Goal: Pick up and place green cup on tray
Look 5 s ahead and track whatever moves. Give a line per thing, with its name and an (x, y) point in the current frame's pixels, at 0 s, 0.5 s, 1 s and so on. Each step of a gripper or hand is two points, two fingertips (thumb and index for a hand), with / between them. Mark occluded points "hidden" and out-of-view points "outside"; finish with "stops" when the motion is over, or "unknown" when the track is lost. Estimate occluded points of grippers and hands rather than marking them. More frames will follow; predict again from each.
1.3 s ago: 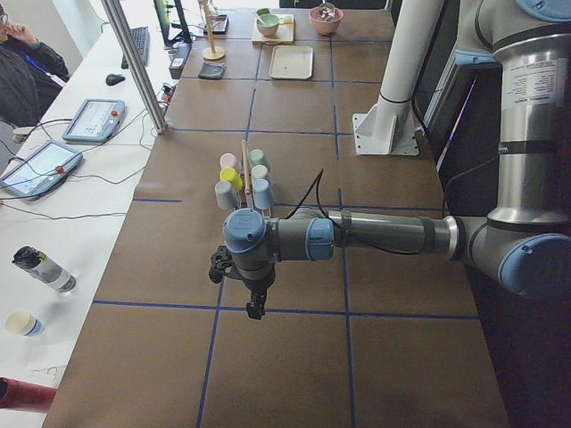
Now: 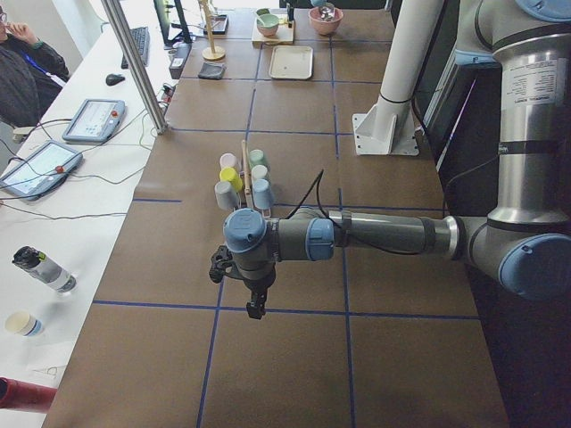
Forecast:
cream rectangular tray: (291, 62) (291, 62) (291, 62) (291, 62) (291, 62) (292, 63) (294, 63) (288, 67) (281, 71) (276, 84) (275, 101)
robot's right gripper: (291, 27)/(290, 21) (292, 41)/(292, 35) (294, 46)/(294, 41) (295, 47)/(295, 43) (296, 48)/(296, 45) (296, 48)/(296, 46) (296, 47)/(296, 47) (296, 48)/(296, 48) (289, 50)/(289, 50) (282, 64)/(282, 64) (282, 87)/(282, 87)

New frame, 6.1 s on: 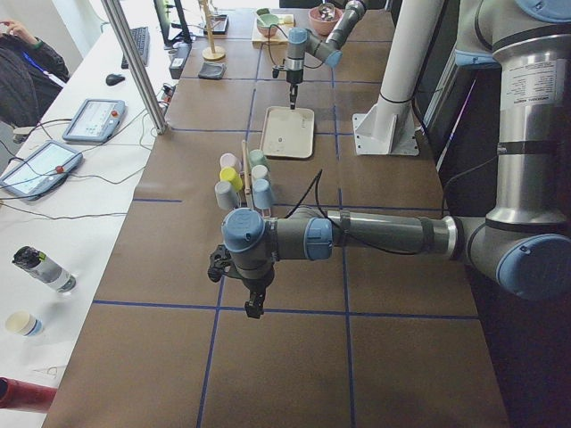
person's hand: (7, 32)/(2, 23) (6, 33)/(2, 24) (6, 34)/(2, 24) (6, 33)/(3, 23) (11, 29)/(7, 21) (15, 24)/(10, 18) (15, 24)/(10, 18) (13, 25)/(8, 18) (11, 27)/(6, 21) (8, 33)/(4, 26) (8, 34)/(4, 27)
robot's left gripper: (260, 312)/(269, 280) (260, 312)/(269, 280) (259, 310)/(269, 279) (258, 309)/(267, 278) (258, 310)/(267, 279) (251, 302)/(258, 271) (241, 295)/(250, 264) (216, 266)/(234, 241) (199, 210)/(223, 193) (201, 176)/(228, 168) (218, 159)/(244, 157)
robot's right gripper: (293, 110)/(293, 109) (291, 109)/(292, 106) (276, 84)/(277, 76) (269, 49)/(266, 40) (282, 18)/(278, 9) (295, 3)/outside stops

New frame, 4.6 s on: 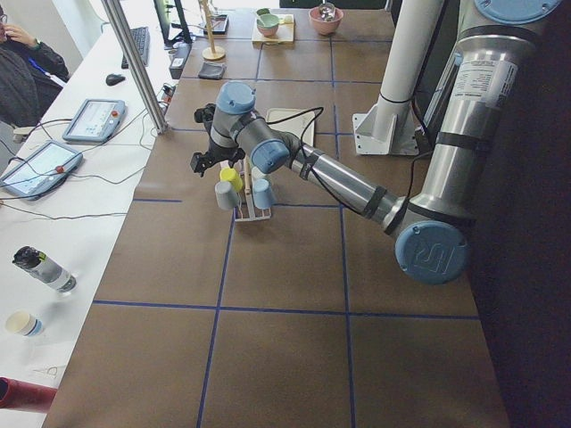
robot's left gripper: (205, 172)/(232, 165) (220, 155)/(247, 155) (232, 138)/(258, 147) (236, 130)/(258, 144) (248, 132)/(267, 147) (252, 136)/(270, 151) (248, 141)/(264, 156) (249, 145)/(264, 160) (250, 149)/(265, 163) (248, 155)/(263, 169) (249, 162)/(264, 176)

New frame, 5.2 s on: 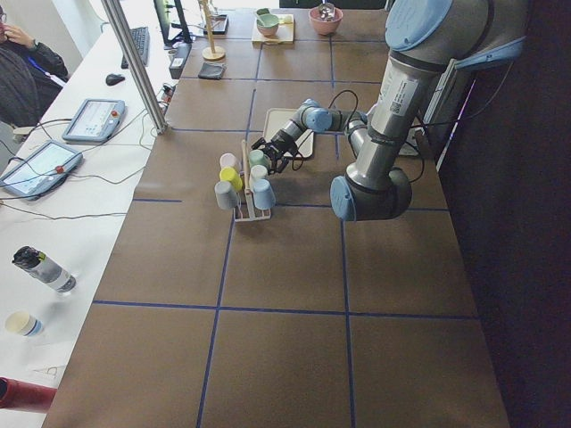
pale green cup: (259, 162) (258, 161) (258, 159) (258, 151) (257, 143) (259, 134) (269, 124) (277, 115) (281, 104) (280, 96) (281, 106)
person's hand: (8, 35)/(4, 28) (8, 35)/(4, 28) (8, 35)/(4, 28) (8, 35)/(4, 28) (8, 35)/(4, 28) (8, 35)/(4, 28) (8, 35)/(4, 28) (8, 35)/(4, 28) (11, 32)/(6, 25) (18, 27)/(11, 19) (26, 22)/(21, 14)
robot's left gripper: (250, 163)/(265, 177) (250, 165)/(264, 178) (250, 165)/(260, 175) (249, 158)/(259, 169) (248, 149)/(258, 161) (251, 134)/(262, 146) (256, 124)/(269, 137) (267, 114)/(280, 122) (270, 98)/(282, 100) (267, 88)/(278, 85) (267, 95)/(278, 90)

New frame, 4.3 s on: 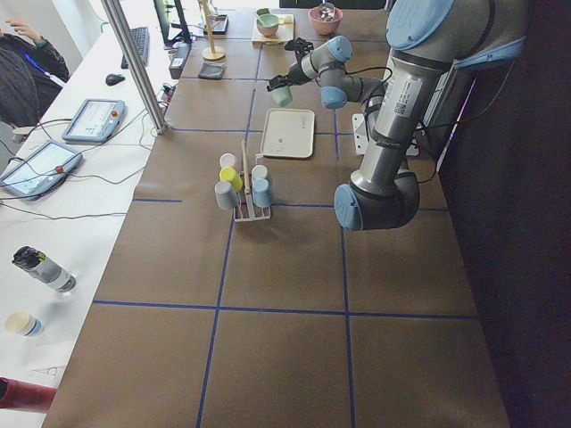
pale green cup: (280, 93) (281, 103) (282, 113) (284, 119) (287, 121) stops
person's hand: (15, 29)/(7, 21) (23, 24)/(17, 16) (32, 19)/(27, 10) (36, 17)/(33, 7) stops
robot's left gripper: (268, 90)/(280, 88) (266, 90)/(277, 85) (270, 106)/(281, 101) (275, 119)/(285, 114) stops

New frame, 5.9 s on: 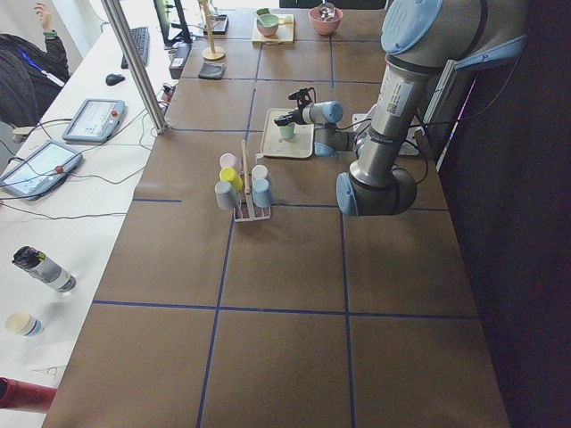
robot's left gripper: (276, 121)/(289, 115) (276, 120)/(289, 113) (275, 112)/(288, 106) (268, 109)/(282, 103) (257, 107)/(274, 103) (243, 102)/(263, 106) (223, 118)/(246, 123) (188, 171)/(214, 165) (190, 260)/(209, 237) (239, 318)/(248, 287) (252, 326)/(260, 294)

